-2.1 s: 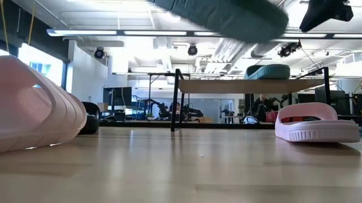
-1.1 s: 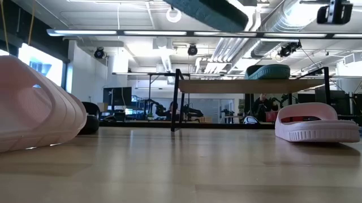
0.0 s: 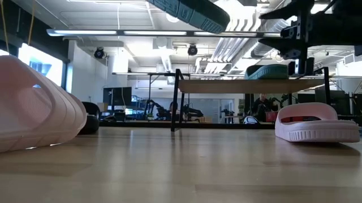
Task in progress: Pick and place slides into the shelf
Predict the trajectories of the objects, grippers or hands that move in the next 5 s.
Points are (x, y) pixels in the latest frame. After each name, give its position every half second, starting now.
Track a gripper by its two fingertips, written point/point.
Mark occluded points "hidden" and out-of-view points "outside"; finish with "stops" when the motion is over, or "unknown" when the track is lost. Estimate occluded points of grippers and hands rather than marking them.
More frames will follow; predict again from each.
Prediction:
teal slide: (184, 5) (183, 5) (182, 5) (180, 7) (176, 11) (183, 27) (205, 32) (212, 39) (206, 51) (214, 51) (221, 59)
robot's left gripper: outside outside outside outside outside outside outside outside (147, 2)/(141, 4) (152, 6)/(146, 8) (155, 10)/(149, 12)
robot's right gripper: (258, 19)/(257, 39) (237, 12)/(234, 33) (211, 8)/(208, 30) (202, 25)/(202, 30) (202, 30)/(202, 34) (210, 37)/(210, 41) (237, 35)/(237, 38) (214, 38)/(214, 41) (216, 47)/(216, 50) (223, 49)/(223, 51) (229, 59)/(229, 61)

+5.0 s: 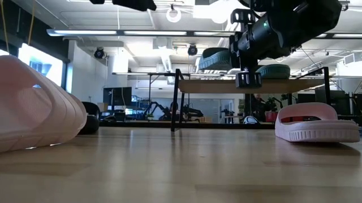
teal slide: (221, 59) (221, 60) (219, 60) (215, 61) (214, 65) (216, 68) stops
robot's left gripper: (155, 10)/(149, 12) (158, 13)/(151, 14) (158, 13)/(151, 15) (159, 14)/(152, 15) (159, 14)/(152, 15) (158, 14)/(152, 15) (169, 21)/(163, 23) (194, 42)/(192, 45) (201, 51)/(200, 56) (198, 58)/(197, 63) (204, 57)/(203, 62)
robot's right gripper: (229, 59)/(229, 61) (230, 60)/(230, 62) (229, 59)/(229, 62) (226, 61)/(227, 63) (225, 60)/(225, 68) (224, 57)/(226, 68) (223, 56)/(225, 71) (223, 56)/(225, 71) (225, 52)/(227, 68) (217, 42)/(222, 61) (200, 29)/(207, 51)

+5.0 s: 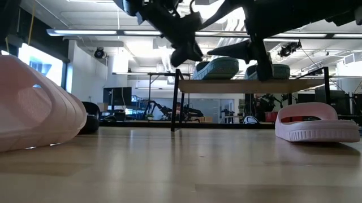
teal slide: (216, 69) (215, 69) (211, 69) (208, 68) (215, 66) (227, 68) (230, 71) stops
robot's left gripper: (204, 57)/(203, 62) (208, 61)/(207, 66) (207, 62)/(207, 63) (204, 61)/(204, 61) (217, 50)/(217, 50) (228, 54)/(228, 54) (228, 63)/(228, 63) (230, 62)/(230, 62) (230, 61)/(231, 64) (228, 62)/(229, 68) (214, 31)/(213, 35)
robot's right gripper: (200, 29)/(207, 51) (197, 28)/(205, 50) (191, 28)/(199, 50) (204, 31)/(209, 41) outside outside outside stops

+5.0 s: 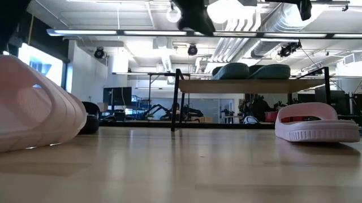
pink slide: (317, 123) (317, 123) (317, 123) (317, 123) (317, 123) (317, 123) (317, 123) (317, 122) (309, 92) (271, 74) (233, 84)
robot's left gripper: (214, 31)/(213, 35) outside outside (80, 23)/(55, 8) (105, 48)/(84, 41) (87, 66)/(65, 58) (87, 66)/(66, 58) (86, 65)/(65, 57) (86, 65)/(65, 57) (76, 66)/(54, 57) (74, 65)/(51, 57)
robot's right gripper: outside outside outside (294, 32)/(294, 32) (311, 69)/(311, 69) (337, 81)/(337, 81) (325, 97)/(324, 97) (318, 116)/(319, 113) (292, 99)/(292, 99) (246, 78)/(246, 78) (216, 92)/(216, 92)

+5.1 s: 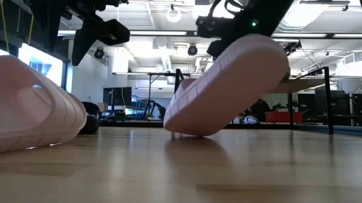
pink slide: (225, 87) (222, 122) (218, 125) stops
pink slide: (31, 108) (31, 108) (31, 108) (31, 108) (31, 108) (29, 110) (30, 110) (40, 86) (85, 45) (152, 2) (154, 6)
robot's left gripper: (74, 65)/(51, 57) (72, 65)/(50, 56) (47, 45)/(15, 27) (44, 14)/(2, 3) (30, 44)/outside (45, 75)/(19, 85) (57, 84)/(37, 94) (58, 80)/(57, 80) (112, 28)/(112, 28) outside outside
robot's right gripper: (213, 97)/(213, 97) (212, 104)/(215, 101) (213, 98)/(216, 95) (214, 63)/(218, 62) (211, 67)/(215, 65) (211, 67)/(215, 65) (211, 67)/(215, 65) (210, 66)/(214, 65) (198, 36)/(204, 42) outside/(217, 11) outside/(212, 8)

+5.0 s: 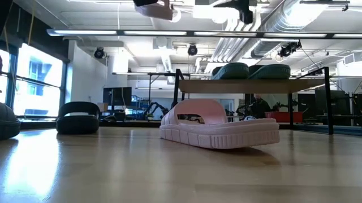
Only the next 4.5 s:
pink slide: (154, 6) (159, 3) (174, 5) (182, 8) (187, 7) (188, 5) (197, 12) (215, 34) (248, 60) (254, 81)
robot's left gripper: outside outside outside (176, 2)/(176, 2) (180, 1)/(180, 1) outside/(185, 1) outside outside outside outside
robot's right gripper: outside/(212, 8) (222, 12)/(222, 31) (202, 11)/(200, 30) outside/(191, 14) outside/(192, 14) (194, 8)/(194, 11) (196, 0)/(196, 4) (242, 38)/(242, 41) (288, 53)/(288, 56) (286, 78)/(286, 81)

